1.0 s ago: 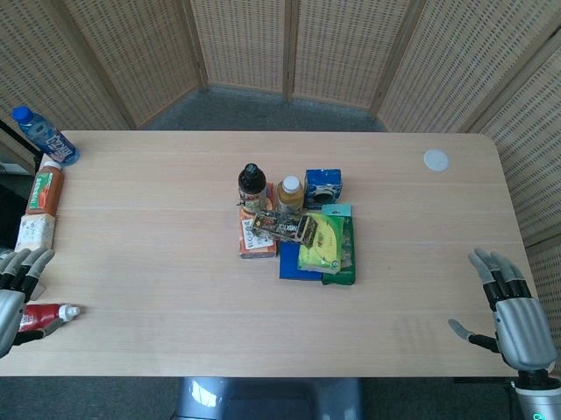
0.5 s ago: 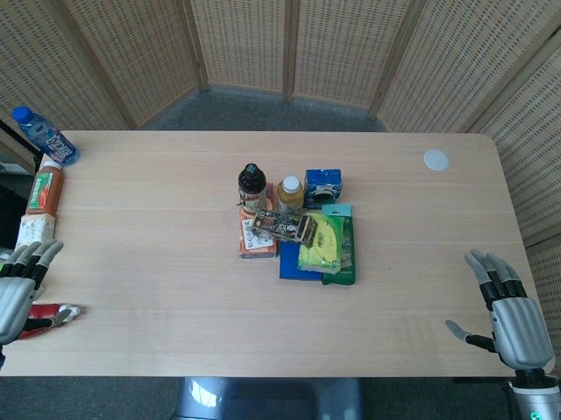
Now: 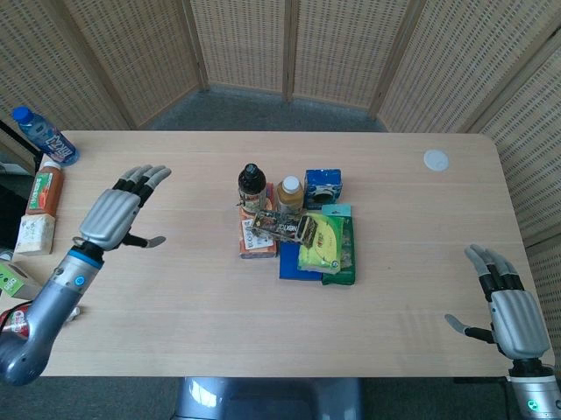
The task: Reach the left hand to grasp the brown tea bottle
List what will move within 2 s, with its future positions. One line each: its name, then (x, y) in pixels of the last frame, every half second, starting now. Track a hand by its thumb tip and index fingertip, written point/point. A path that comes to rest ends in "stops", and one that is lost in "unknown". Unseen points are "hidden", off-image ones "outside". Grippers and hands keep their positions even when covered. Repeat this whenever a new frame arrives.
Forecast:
left robot hand: (165, 238)/(171, 171) (236, 201)/(234, 137) (257, 206)/(256, 142) (264, 202)/(261, 147) (265, 196)/(261, 159)
right robot hand: (445, 316)/(465, 249) (451, 312)/(472, 245) (452, 311)/(475, 244) stops

